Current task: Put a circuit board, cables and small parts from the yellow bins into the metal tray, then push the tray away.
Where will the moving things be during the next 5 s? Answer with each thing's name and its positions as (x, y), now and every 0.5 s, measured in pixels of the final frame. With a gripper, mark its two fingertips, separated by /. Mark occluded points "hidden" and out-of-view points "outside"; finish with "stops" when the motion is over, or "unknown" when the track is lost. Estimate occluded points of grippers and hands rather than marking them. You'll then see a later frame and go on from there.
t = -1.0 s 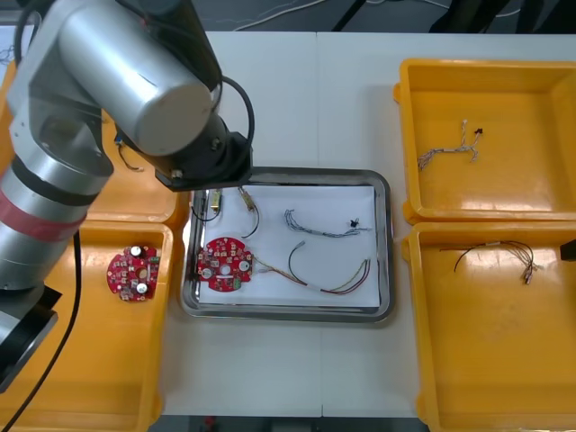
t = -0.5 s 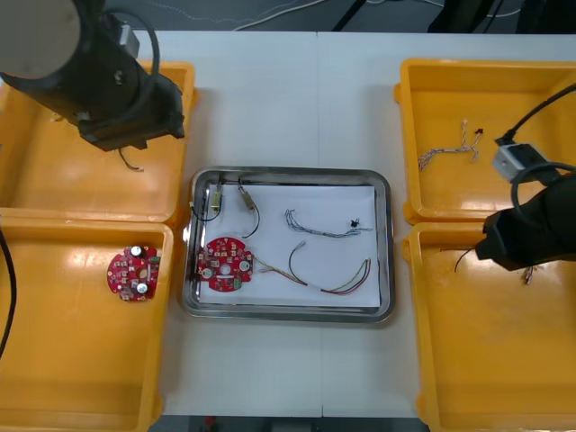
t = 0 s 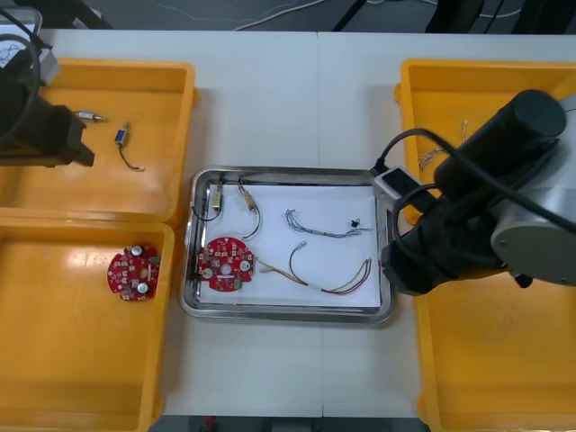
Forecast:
metal tray lined with white paper: (288, 244) (288, 244) (288, 244) (288, 244) (288, 244) (285, 227) (283, 210) (281, 191) (281, 161) (282, 134) (282, 109)
round red circuit board: (225, 264) (225, 264) (225, 264) (225, 264) (225, 264) (222, 246) (220, 229) (218, 209) (221, 179) (222, 154) (224, 133)
small brass part with black wire: (213, 202) (213, 202) (213, 202) (213, 202) (213, 202) (211, 187) (209, 173) (207, 156) (208, 129) (209, 107) (208, 89)
small brass part with black wire: (249, 205) (249, 205) (249, 205) (249, 205) (249, 205) (247, 190) (244, 176) (242, 158) (243, 131) (242, 108) (242, 87)
twisted grey cable with black connector: (324, 227) hidden hidden (324, 227) (324, 227) (321, 211) (318, 195) (316, 182) hidden hidden (309, 86)
multicoloured wire harness: (317, 275) (317, 275) hidden (317, 275) (317, 275) (314, 258) (310, 241) (308, 220) (308, 189) (308, 160) (309, 133)
robot's left gripper: (89, 163)/(56, 164) (42, 204)/(8, 207) (37, 195)/(2, 198) (29, 189)/outside (37, 194)/(1, 197) (42, 199)/(7, 201) stops
robot's right gripper: (386, 276)/(413, 258) (325, 290)/(344, 265) (292, 317)/(302, 287) (278, 337)/(286, 306) (276, 339)/(282, 309) (277, 326)/(279, 315) (271, 296)/(273, 287) (271, 263)/(272, 255) (271, 225)/(271, 217) (280, 197)/(280, 190) (280, 165)/(280, 159)

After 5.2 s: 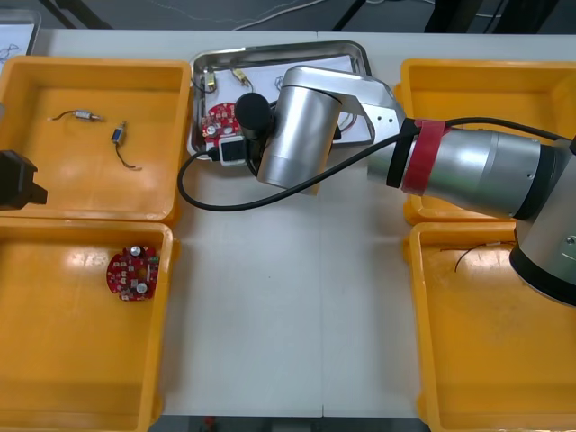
metal tray lined with white paper: (283, 99) (287, 88) (294, 89) stops
round red circuit board: (225, 124) (231, 114) (239, 113) stops
small brass part with black wire: (208, 82) (213, 72) (221, 69) stops
small brass part with black wire: (241, 79) (246, 70) (254, 68) stops
twisted grey cable with black connector: (309, 86) (313, 77) (320, 77) (321, 77) hidden (321, 77) stops
multicoloured wire harness: (309, 122) (312, 112) (319, 114) stops
robot's right gripper: (283, 154)/(283, 148) (289, 141)/(289, 135) (295, 146)/(294, 138) (304, 166)/(302, 139) (318, 167)/(326, 136) (377, 190)/(397, 163) (460, 208)/(492, 193) (544, 272)/outside (546, 287)/outside (543, 283)/outside (541, 283)/outside

